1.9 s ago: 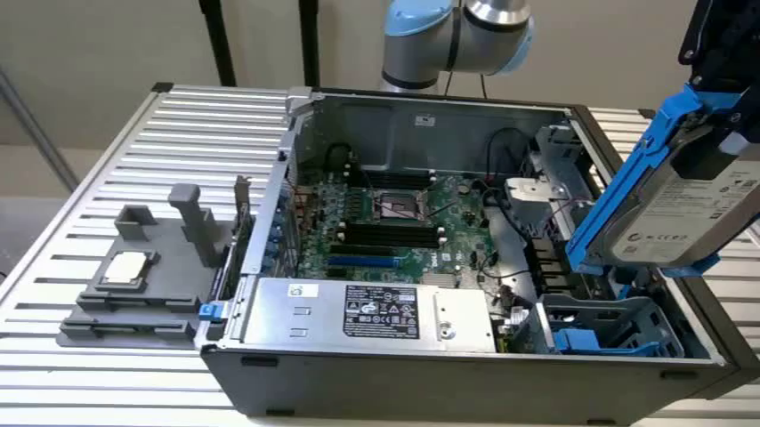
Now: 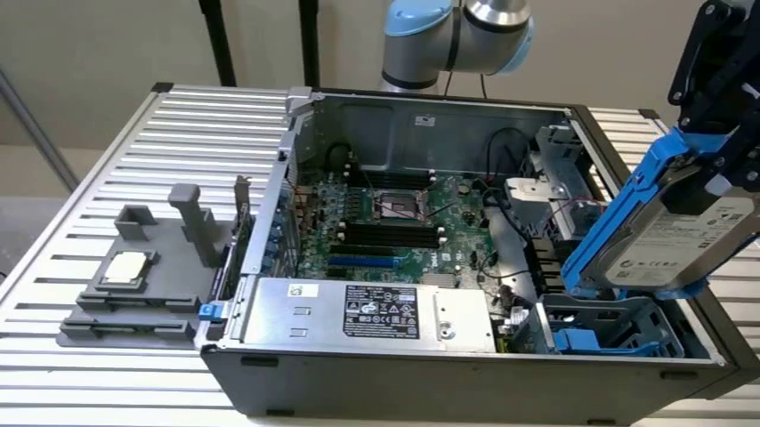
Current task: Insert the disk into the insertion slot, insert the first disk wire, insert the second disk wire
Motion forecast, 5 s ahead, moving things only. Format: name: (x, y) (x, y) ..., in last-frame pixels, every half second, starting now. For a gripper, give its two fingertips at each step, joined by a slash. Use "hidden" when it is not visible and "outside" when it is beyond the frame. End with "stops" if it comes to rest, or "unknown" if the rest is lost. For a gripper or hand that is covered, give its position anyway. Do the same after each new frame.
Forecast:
hard disk in blue caddy: (665, 218) (662, 227) (658, 236) (653, 246) (648, 254) (645, 258) (644, 259) (643, 261) stops
black robot gripper: (677, 202)/(667, 178) (675, 211)/(665, 188) (671, 222)/(661, 199) (666, 233)/(655, 211) (658, 242)/(649, 219) (655, 246)/(645, 224) (653, 248)/(643, 225) (652, 249)/(642, 227) (650, 250)/(640, 228) stops

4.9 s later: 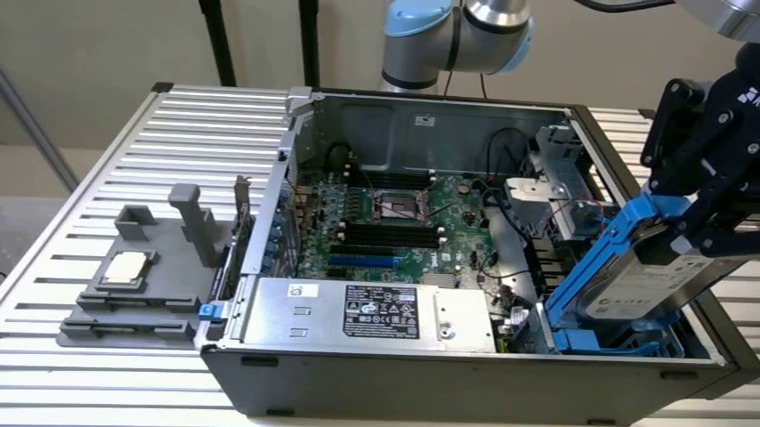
hard disk in blue caddy: (640, 264) (639, 265) (639, 266) (638, 267) (637, 269) (635, 269) (634, 268) (633, 267) (632, 267) (631, 267) (604, 305)
black robot gripper: (647, 253)/(638, 231) (646, 254)/(637, 233) (646, 255)/(636, 234) (644, 257)/(635, 235) (643, 258)/(633, 237) (641, 260)/(632, 238) (639, 258)/(630, 237) (638, 257)/(628, 236) (635, 256)/(626, 235) (634, 255)/(625, 234) (634, 259)/(620, 228)

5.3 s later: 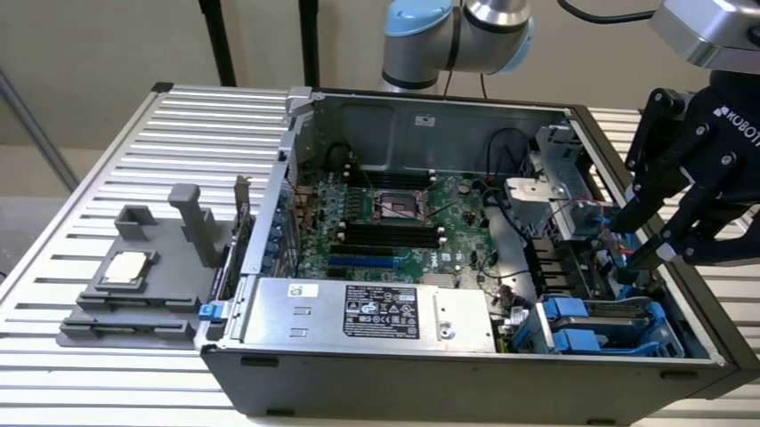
black robot gripper: (634, 262)/(617, 225) (634, 262)/(617, 225) (634, 262)/(617, 225) (634, 262)/(617, 225) (639, 264)/(622, 227) (651, 268)/(633, 231) (661, 273)/(643, 235) (667, 278)/(645, 237) (666, 280)/(646, 243) (654, 279)/(646, 256) (646, 284)/(636, 263)

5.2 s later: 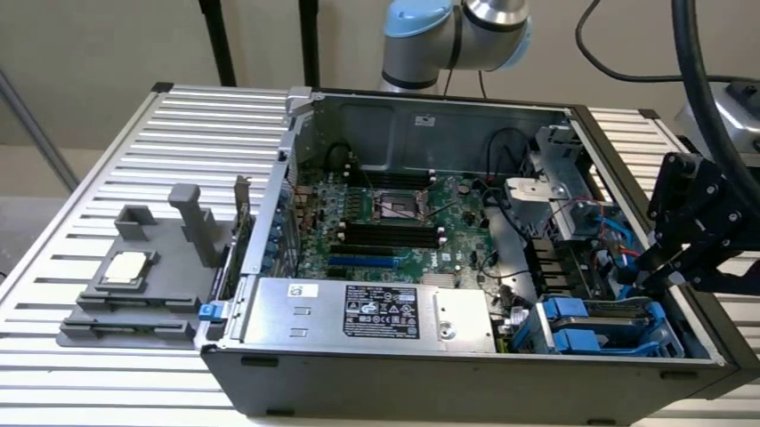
black robot gripper: (642, 286)/(632, 266) (636, 287)/(624, 266) (631, 288)/(614, 267) (627, 287)/(611, 264) (624, 286)/(607, 262) (620, 285)/(604, 259) (623, 290)/(608, 263) (626, 295)/(611, 267) (631, 299)/(616, 270) (639, 302)/(622, 273) (647, 305)/(629, 276)

